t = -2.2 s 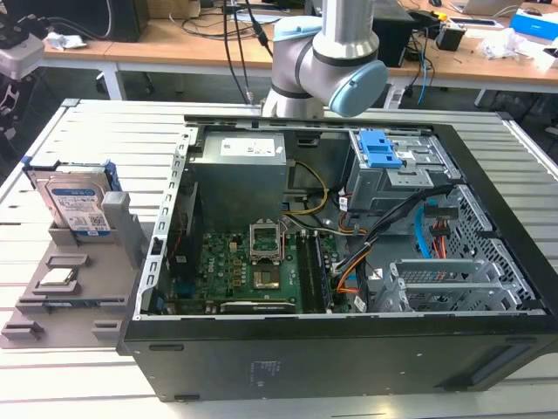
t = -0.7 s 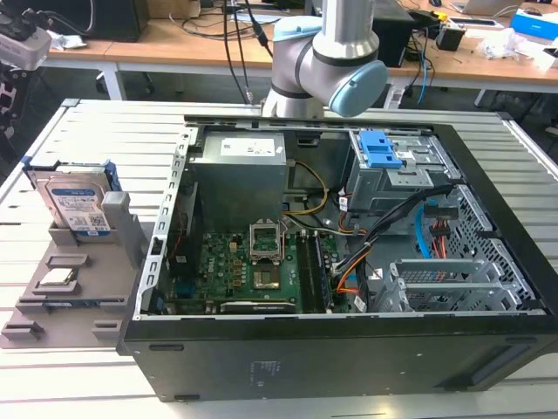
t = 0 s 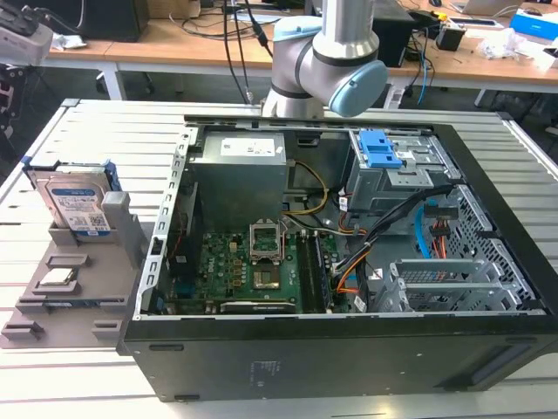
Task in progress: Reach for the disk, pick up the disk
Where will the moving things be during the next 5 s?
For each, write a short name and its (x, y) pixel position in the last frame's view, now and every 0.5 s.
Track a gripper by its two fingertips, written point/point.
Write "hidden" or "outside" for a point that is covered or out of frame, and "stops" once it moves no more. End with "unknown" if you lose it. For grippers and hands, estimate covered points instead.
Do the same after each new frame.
black two-finger gripper: (16, 160)/(20, 155) (16, 160)/(19, 155) (16, 160)/(19, 155) (16, 160)/(19, 155) (16, 159)/(19, 155) (15, 159)/(19, 154) (10, 160)/(19, 149) (3, 161)/(19, 141) (1, 161)/(21, 139) (4, 161)/(26, 138) (12, 161)/(33, 139)

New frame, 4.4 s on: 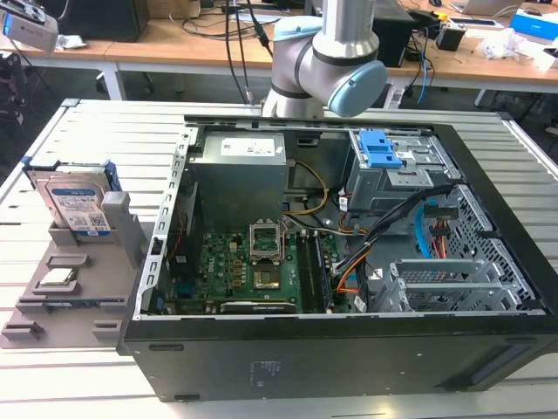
black two-finger gripper: (3, 161)/(24, 138) (11, 161)/(32, 139) (15, 161)/(36, 140) (16, 161)/(37, 141) (19, 164)/(39, 143) (25, 168)/(44, 147) (33, 174)/(51, 152) (41, 179)/(59, 158) (47, 187)/(63, 164) (51, 192)/(67, 169) (54, 196)/(69, 174)

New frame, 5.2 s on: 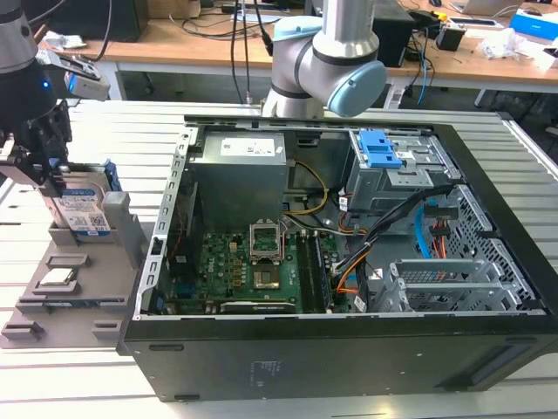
hard disk in blue caddy: (81, 201) (81, 201) (81, 201) (81, 200) (81, 199) (80, 199) (80, 197) (78, 193) (77, 190) (76, 186) (75, 183)
black two-finger gripper: (55, 197)/(70, 175) (56, 196)/(66, 180) (57, 195)/(64, 182) (56, 194)/(64, 181) (56, 194)/(64, 180) (56, 193)/(64, 180) (55, 191)/(63, 178) (53, 187)/(61, 174) (51, 183)/(59, 170) (49, 179)/(56, 166) (47, 175)/(55, 162)

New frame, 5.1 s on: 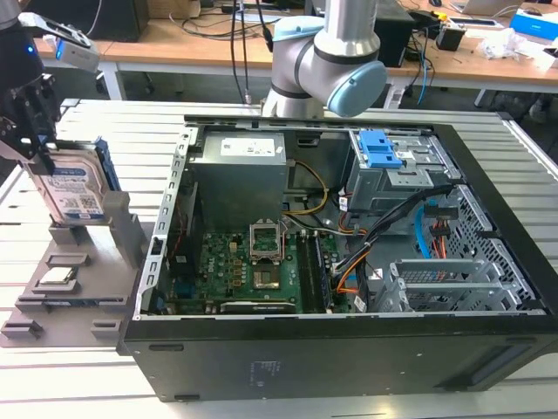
hard disk in blue caddy: (75, 182) (74, 177) (72, 174) (70, 168) (68, 162) (65, 155) (62, 147) (58, 139) (55, 131) (52, 124) (49, 117)
black two-finger gripper: (47, 175)/(55, 161) (43, 169)/(51, 156) (41, 165)/(49, 152) (38, 158)/(46, 145) (34, 151)/(42, 138) (29, 143)/(37, 130) (24, 134)/(32, 121) (19, 126)/(28, 113) (14, 118)/(24, 104) (10, 109)/(19, 96) (6, 102)/(15, 89)

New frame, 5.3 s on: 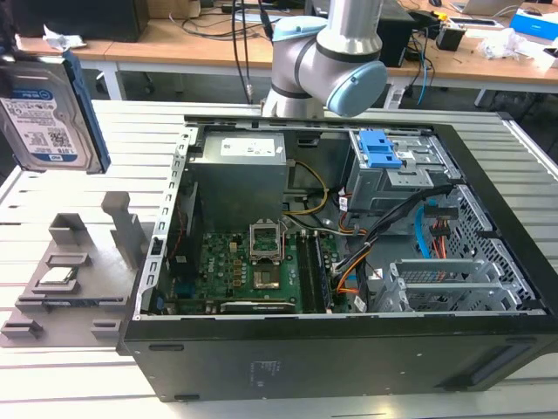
hard disk in blue caddy: (48, 113) (43, 102) (38, 90) (32, 75) (28, 66) (25, 60) (25, 60) (37, 61) (52, 61) (66, 62) (79, 63)
black two-finger gripper: (4, 97)/(13, 85) outside outside outside outside outside outside outside (3, 33)/(13, 22) (18, 34)/(28, 23) (33, 35)/(42, 23)

